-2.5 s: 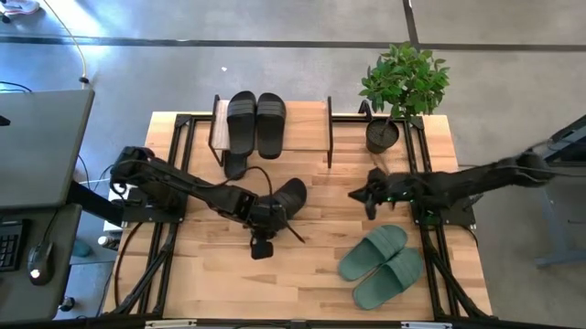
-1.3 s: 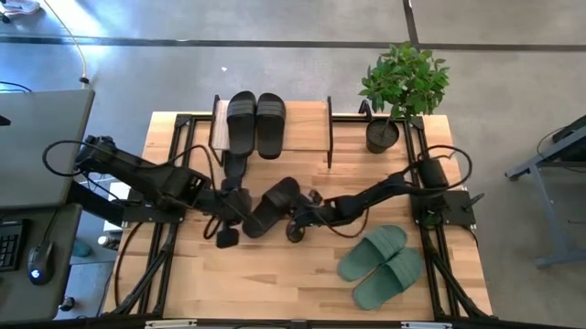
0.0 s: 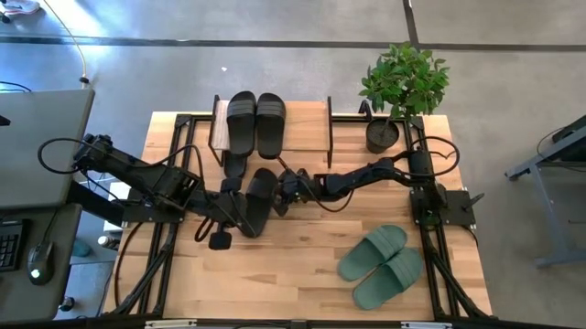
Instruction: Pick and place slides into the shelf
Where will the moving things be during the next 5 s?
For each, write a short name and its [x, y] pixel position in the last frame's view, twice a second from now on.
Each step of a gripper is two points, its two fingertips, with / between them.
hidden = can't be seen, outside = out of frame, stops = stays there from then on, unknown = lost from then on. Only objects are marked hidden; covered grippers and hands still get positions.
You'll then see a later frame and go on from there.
black slide sandal: [257, 203] [255, 204] [256, 204] [256, 204] [259, 201] [260, 194] [259, 186] [259, 178] stops
robot's left gripper: [249, 221]/[249, 221] [248, 221]/[248, 222] [253, 209]/[251, 215] [257, 204]/[254, 212] [257, 197]/[256, 202] [258, 192]/[258, 193] [254, 176]/[254, 176] [256, 169]/[256, 169] [258, 178]/[258, 178] [256, 186]/[258, 192] [251, 209]/[251, 215]
robot's right gripper: [275, 192]/[275, 192] [273, 192]/[273, 192] [282, 191]/[282, 191] [297, 191]/[297, 191] [301, 199]/[301, 199] [301, 200]/[301, 200] [307, 200]/[307, 200] [315, 197]/[315, 197] [315, 197]/[315, 197] [300, 206]/[300, 206] [293, 200]/[293, 200]

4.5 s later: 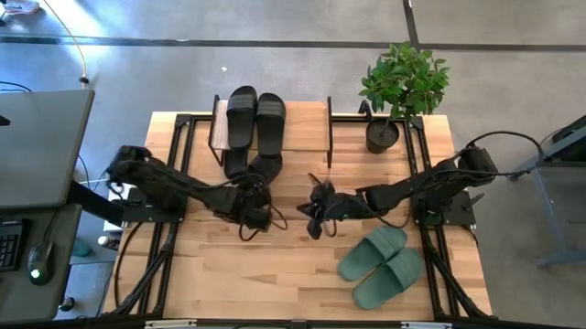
black slide sandal: [258, 177] [258, 177] [258, 177] [258, 177] [260, 175] [263, 171] [265, 166] [267, 162] stops
robot's left gripper: [257, 187]/[259, 193] [249, 212]/[249, 218] [230, 237]/[230, 238] [241, 223]/[241, 224] [245, 213]/[245, 213] [254, 200]/[254, 200] [257, 189]/[257, 189] [260, 188]/[260, 188] [262, 207]/[261, 210] [272, 237]/[270, 240] [288, 256]/[287, 257]
robot's right gripper: [298, 208]/[298, 208] [292, 201]/[292, 201] [292, 206]/[292, 206] [308, 209]/[308, 209] [321, 207]/[321, 207] stops

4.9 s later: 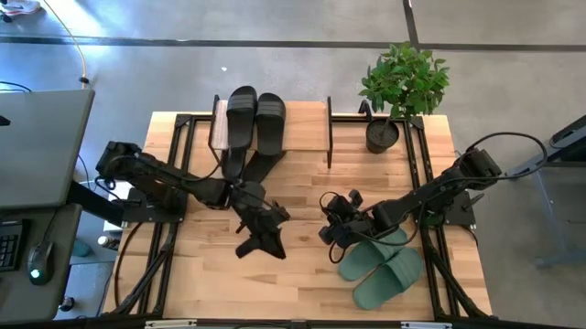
robot's left gripper: [285, 258]/[284, 259] [274, 207]/[274, 207] [230, 185]/[230, 185] [224, 198]/[224, 198] stops
robot's right gripper: [322, 209]/[322, 209] [325, 215]/[325, 215] [325, 213]/[325, 213] [340, 205]/[340, 205] [379, 198]/[379, 197] [388, 240]/[388, 240] [386, 246]/[389, 244] [383, 252]/[392, 245] [382, 253]/[392, 247] [385, 249]/[390, 246] [390, 241]/[390, 241]

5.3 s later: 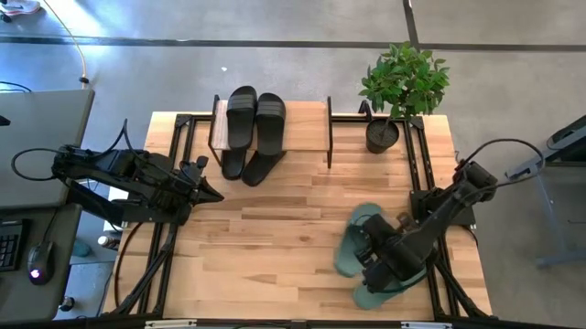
green slide sandal: [359, 239] [317, 215] [292, 221] [286, 202] [290, 179] [282, 171] stops
robot's right gripper: [376, 230]/[376, 230] [333, 197]/[333, 197] [296, 206]/[296, 206] [295, 189]/[295, 189] [299, 169]/[299, 169] [289, 162]/[289, 162] [293, 160]/[293, 160] [291, 164]/[291, 163] [288, 167]/[291, 164] [287, 172]/[290, 168] [286, 177]/[289, 173]

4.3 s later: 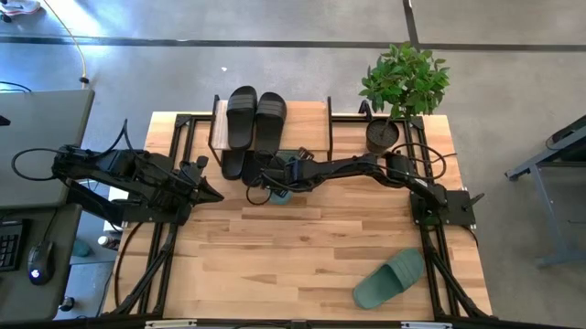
robot's right gripper: [287, 170]/[290, 166] [287, 173]/[290, 169] [287, 185]/[290, 180] [308, 208]/[311, 202] [376, 252]/[378, 247] [399, 272]/[404, 267] [390, 276]/[395, 273] [389, 280]/[395, 276] [398, 278]/[409, 274] [401, 272]/[410, 268] [403, 263]/[403, 263]

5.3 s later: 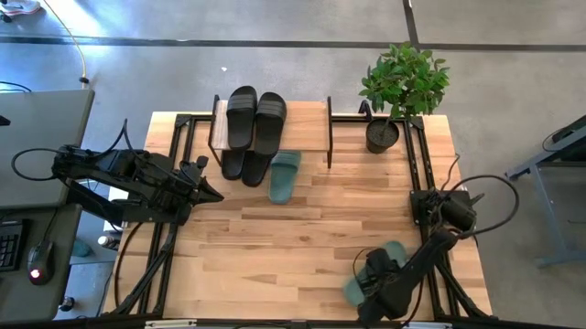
green slide sandal: [375, 273] [322, 260] [313, 242] [316, 223] [317, 205] [315, 189] [315, 174] stops
robot's right gripper: [389, 263]/[390, 263] [335, 248]/[335, 248] [306, 195]/[306, 195] [302, 200]/[302, 200] [317, 200]/[317, 200] [317, 175]/[317, 175] [315, 159]/[315, 159] [314, 162]/[314, 162] [314, 168]/[314, 168] [318, 171]/[318, 171] [318, 174]/[318, 174]

